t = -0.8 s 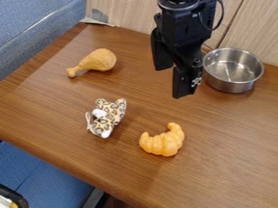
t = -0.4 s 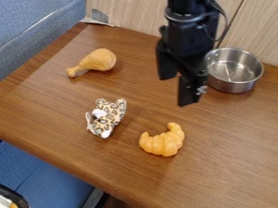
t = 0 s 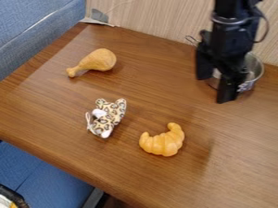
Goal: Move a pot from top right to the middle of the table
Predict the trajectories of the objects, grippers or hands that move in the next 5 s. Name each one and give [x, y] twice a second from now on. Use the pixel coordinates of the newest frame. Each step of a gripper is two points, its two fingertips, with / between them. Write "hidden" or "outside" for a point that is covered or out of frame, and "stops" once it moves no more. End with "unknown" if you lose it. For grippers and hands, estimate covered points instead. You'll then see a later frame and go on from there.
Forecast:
small steel pot with wire handle: [231, 69] [231, 69] [231, 69] [233, 71] [244, 73] [231, 68] [212, 53] [163, 40] [126, 48] [92, 52] [89, 70]
black robot gripper: [205, 78]/[226, 101] [227, 78]/[246, 100] [249, 77]/[265, 100] [250, 82]/[259, 99] [252, 91]/[256, 100] [243, 86]/[247, 94] [229, 71]/[233, 79] [184, 58]/[188, 65] [146, 65]/[150, 73] [116, 69]/[121, 76] [113, 84]/[117, 91]

